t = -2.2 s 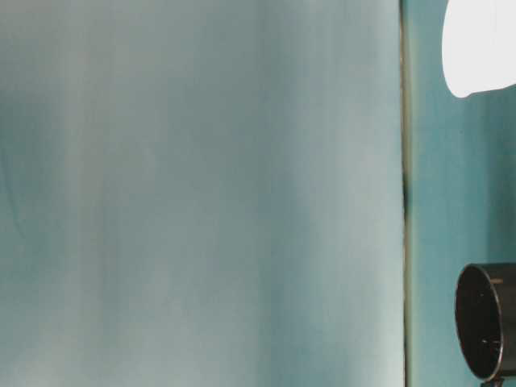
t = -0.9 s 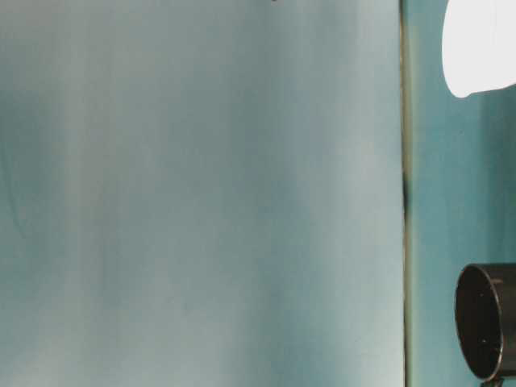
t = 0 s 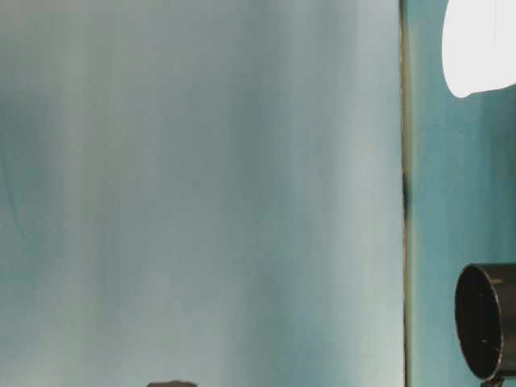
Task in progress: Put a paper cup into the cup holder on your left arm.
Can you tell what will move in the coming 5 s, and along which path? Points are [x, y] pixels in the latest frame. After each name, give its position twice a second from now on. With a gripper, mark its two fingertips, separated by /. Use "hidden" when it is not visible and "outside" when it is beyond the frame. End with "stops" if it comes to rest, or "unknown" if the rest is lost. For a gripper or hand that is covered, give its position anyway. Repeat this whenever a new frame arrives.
black metal mug-shaped cup holder: [510, 322] [510, 322] [510, 322] [509, 321] [509, 319] [478, 237] [467, 175] [494, 172] [503, 172] [505, 171] [507, 170]
left gripper: outside outside outside outside [500, 378]/[514, 382] [477, 295]/[487, 299] [472, 233]/[480, 237] [503, 231]/[510, 235] [511, 231]/[514, 235] [507, 232]/[514, 237] [497, 233]/[514, 242]

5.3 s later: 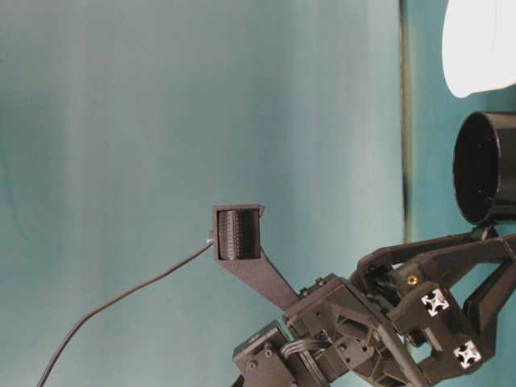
white paper cup: [493, 39] [493, 39] [493, 39] [493, 39] [491, 36] [487, 30] [478, 25] [376, 57] [338, 119] [362, 158] [413, 168]
left gripper: [492, 234]/[514, 244] [484, 248]/[514, 255] [459, 297]/[503, 311] [450, 355]/[489, 377] [452, 365]/[488, 385] [453, 360]/[490, 380] [454, 355]/[492, 376] [456, 355]/[493, 376] [456, 355]/[493, 376] [456, 355]/[494, 375] [451, 346]/[489, 364]
right gripper: outside outside outside [450, 33]/[443, 29] [495, 28]/[488, 25] [489, 25]/[484, 22] [478, 23]/[474, 21] [331, 58]/[328, 55] [301, 116]/[297, 112] [330, 153]/[326, 149] [392, 166]/[388, 162]

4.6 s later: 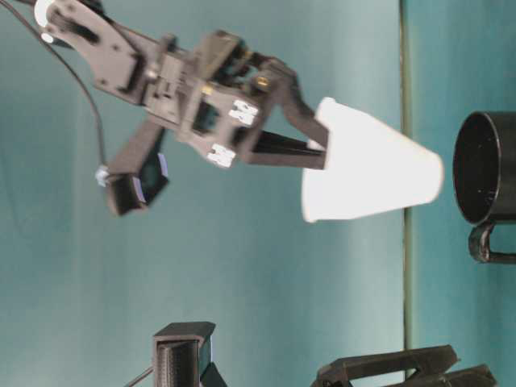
white paper cup: [367, 165] [420, 165] [442, 154] [445, 155] [450, 157] [461, 163] stops
left gripper: [456, 355]/[494, 375] [451, 345]/[489, 363] [453, 339]/[490, 356] [457, 337]/[494, 353] [458, 337]/[495, 353] [460, 338]/[497, 355] [463, 341]/[501, 358] [466, 343]/[505, 360] [466, 343]/[505, 360] [467, 344]/[506, 361] [469, 347]/[508, 365]
right gripper: [335, 160]/[332, 156] [400, 162]/[397, 158] [428, 153]/[425, 149] [431, 154]/[428, 150] [435, 154]/[430, 148] [439, 157]/[425, 142] [432, 158]/[420, 143] [424, 159]/[414, 143] [410, 148]/[402, 129] [397, 136]/[392, 117] [386, 123]/[385, 109]

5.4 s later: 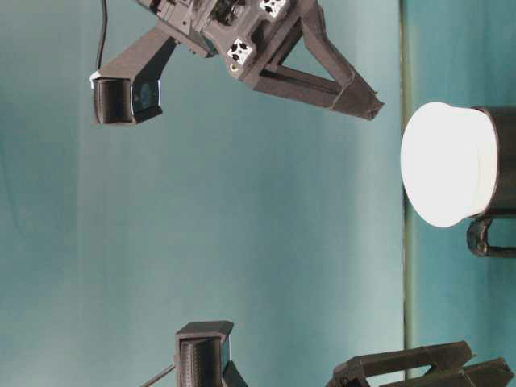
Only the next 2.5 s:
left gripper: [471, 350]/[510, 368] [482, 366]/[514, 382] [476, 357]/[511, 374] [467, 344]/[505, 361] stops

